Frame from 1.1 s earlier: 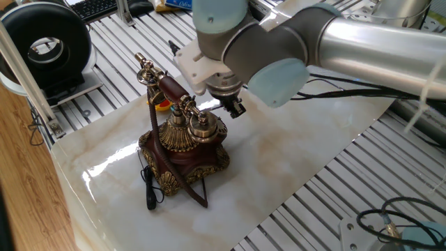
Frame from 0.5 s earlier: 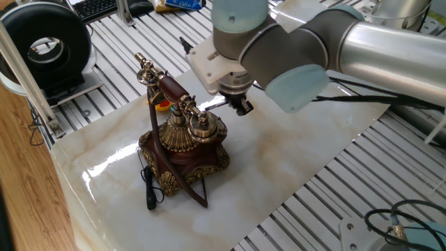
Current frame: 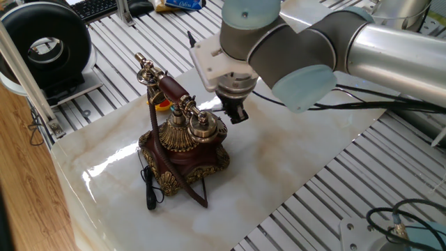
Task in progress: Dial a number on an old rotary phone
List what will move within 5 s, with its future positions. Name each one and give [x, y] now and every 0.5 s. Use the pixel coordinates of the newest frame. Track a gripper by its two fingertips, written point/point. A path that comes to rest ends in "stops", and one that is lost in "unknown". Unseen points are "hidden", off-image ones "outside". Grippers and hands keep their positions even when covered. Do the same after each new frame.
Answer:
black and clear pen: [220, 109] [233, 107] [238, 105] [241, 102] [245, 100] [242, 95] [242, 105] stops
gripper: [226, 111]/[226, 110] [240, 108]/[239, 107] [246, 107]/[245, 106] [241, 101]/[241, 101] [251, 100]/[251, 100] [248, 96]/[248, 96] [249, 97]/[243, 82] [254, 91]/[249, 78] [250, 81]/[250, 81] [257, 68]/[257, 68] [250, 57]/[250, 56]

